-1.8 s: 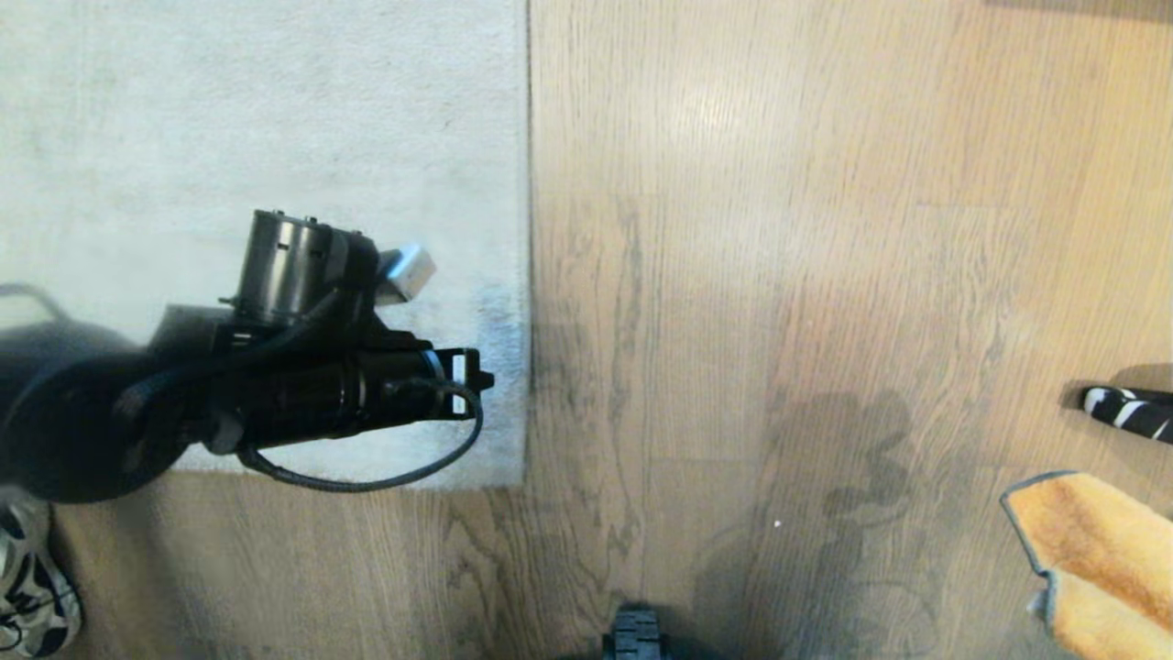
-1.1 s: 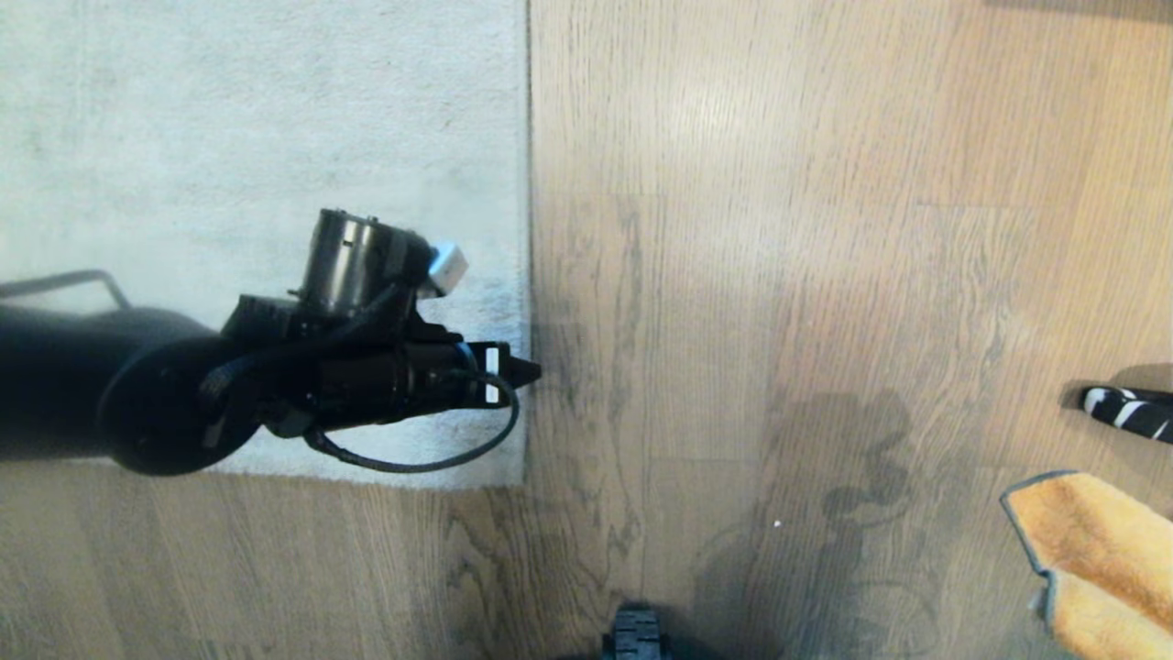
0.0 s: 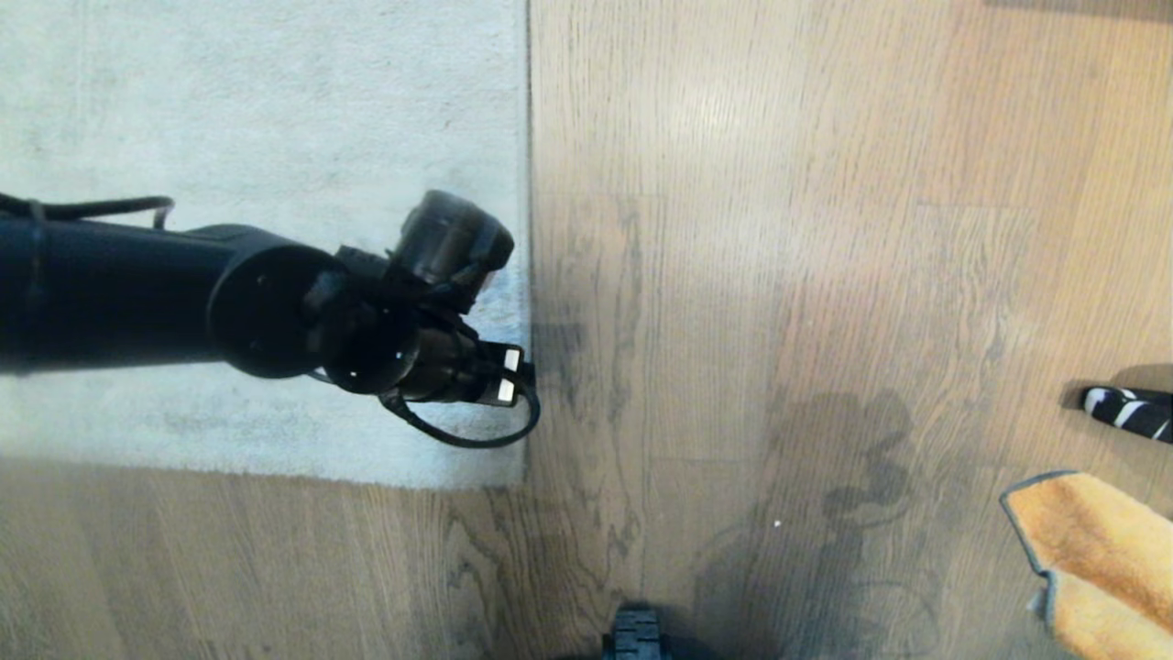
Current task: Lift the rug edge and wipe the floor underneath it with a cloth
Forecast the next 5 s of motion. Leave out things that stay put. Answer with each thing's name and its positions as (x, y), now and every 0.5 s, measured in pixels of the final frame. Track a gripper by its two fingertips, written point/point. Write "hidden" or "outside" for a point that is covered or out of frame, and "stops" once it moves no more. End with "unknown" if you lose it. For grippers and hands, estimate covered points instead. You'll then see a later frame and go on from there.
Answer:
robot's left gripper: (446, 374)/(536, 384) (434, 372)/(525, 389) (428, 372)/(520, 390) (433, 365)/(524, 380) (430, 364)/(521, 379) (431, 363)/(522, 379) (449, 372)/(538, 391) (439, 369)/(526, 394) (432, 370)/(517, 397) (444, 349)/(530, 373) (461, 340)/(549, 362)

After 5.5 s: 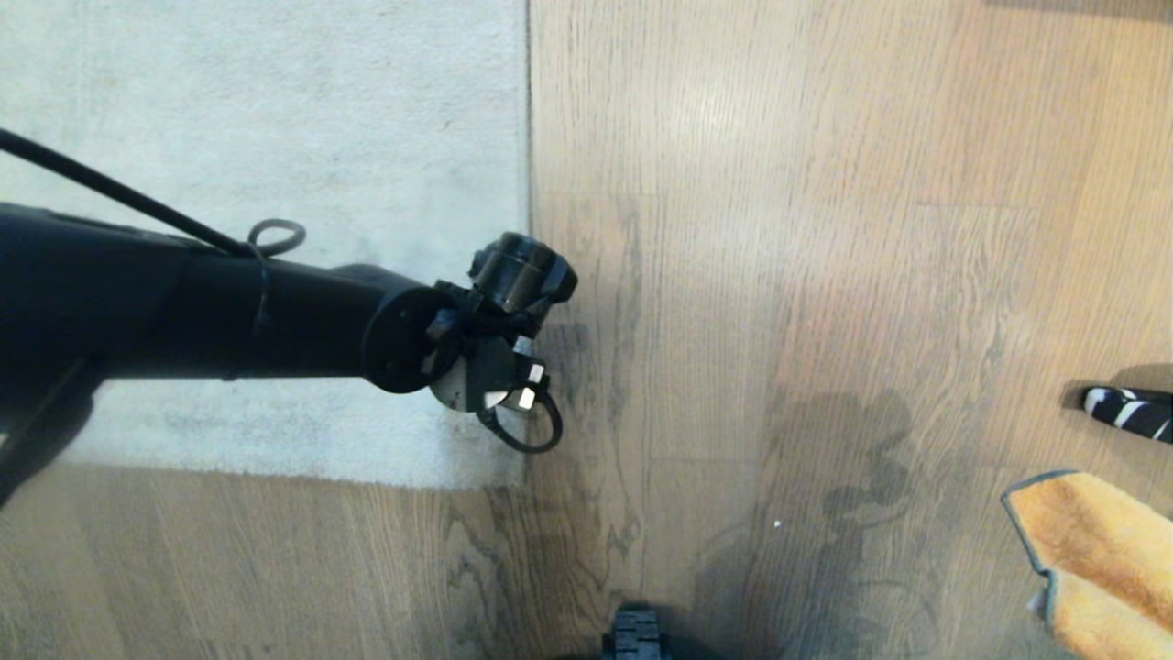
robot's left gripper: (447, 357)/(532, 384) (421, 370)/(505, 398) (419, 368)/(504, 396) (449, 343)/(537, 367) (453, 341)/(541, 367) (446, 352)/(531, 378) (430, 350)/(514, 378) (403, 348)/(487, 381) (380, 330)/(465, 369) (360, 297)/(450, 339) (361, 251)/(453, 295)

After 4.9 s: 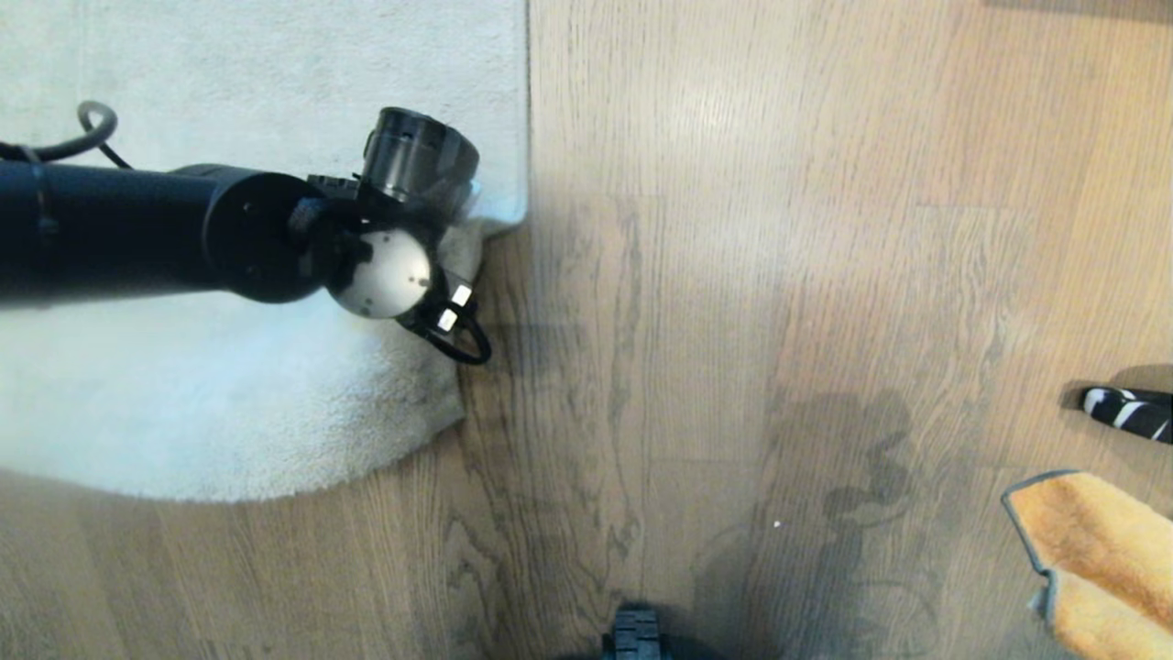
robot's left gripper: (360, 258)/(452, 302) (372, 227)/(465, 268) (375, 256)/(466, 304) (352, 282)/(442, 340) (373, 297)/(460, 360) (396, 311)/(480, 381) (393, 330)/(470, 408) (381, 325)/(448, 411) (392, 316)/(456, 409) (404, 343)/(461, 440) (380, 365)/(433, 460)

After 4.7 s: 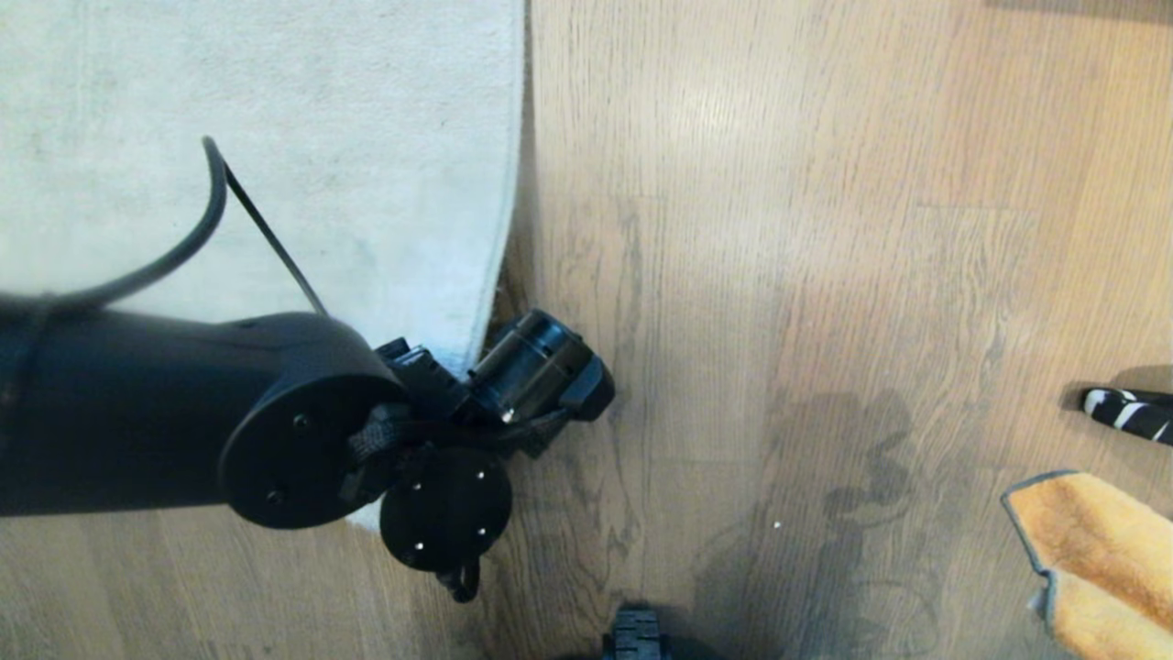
robot's left gripper: (398, 355)/(454, 451) (367, 370)/(419, 465) (346, 380)/(407, 471) (335, 386)/(393, 479) (338, 392)/(399, 485) (346, 402)/(403, 497) (338, 415)/(397, 508) (340, 420)/(396, 512) (342, 425)/(396, 517) (361, 454)/(384, 493) (364, 470)/(368, 477)

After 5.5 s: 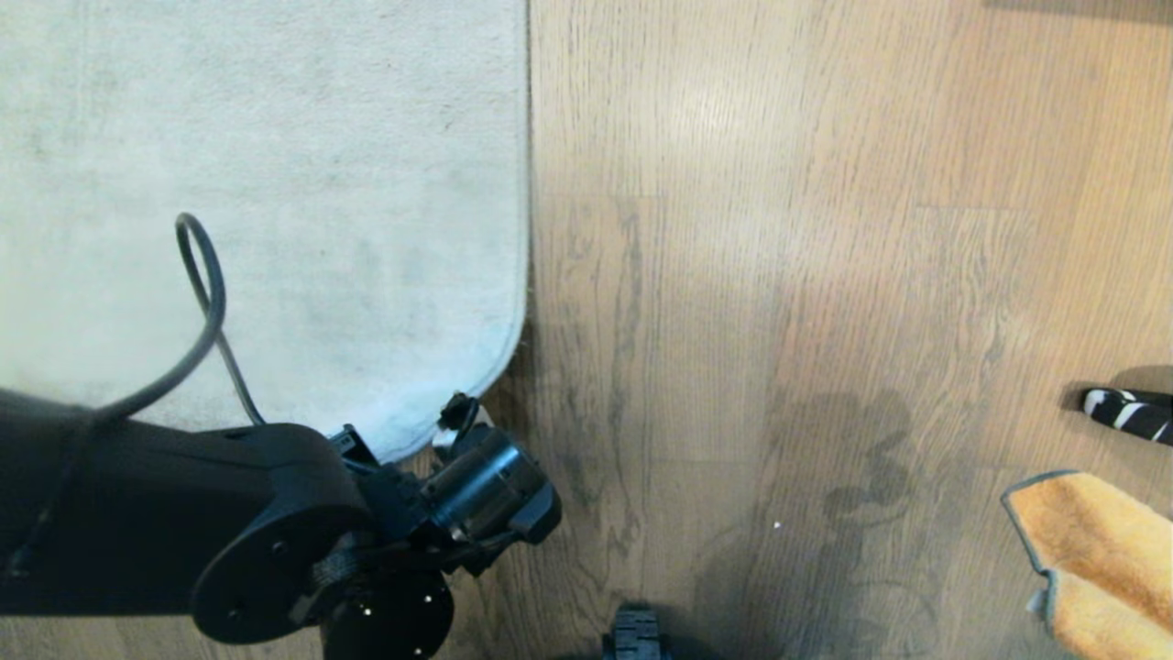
robot's left gripper: (346, 457)/(351, 465) (333, 445)/(339, 452) (313, 437)/(320, 444) (294, 452)/(301, 459) (270, 463)/(278, 470) (274, 465)/(282, 472) (265, 463)/(273, 470) (251, 460)/(259, 467) (245, 459)/(254, 465) (239, 466)/(247, 472) (235, 467)/(244, 473)

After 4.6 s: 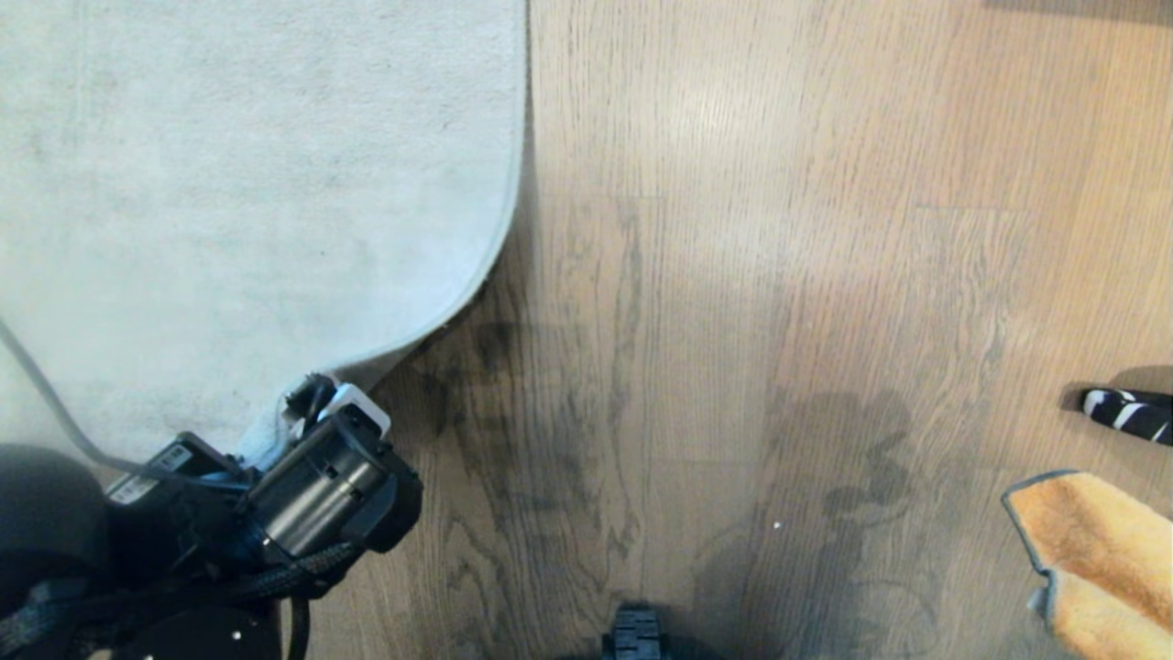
light grey rug: (233, 222) (243, 223) (253, 227) (255, 231) (255, 231) (256, 229) (254, 226) (244, 223) (235, 220) (225, 218) (221, 217)
robot's left gripper: (237, 466)/(246, 473) (234, 467)/(243, 474) (233, 468)/(242, 474) (227, 471)/(236, 478) (215, 463)/(225, 469) (205, 451)/(216, 457) (174, 415)/(185, 422) (89, 400)/(103, 406) (49, 381)/(65, 386) outside/(4, 374) outside/(2, 356)

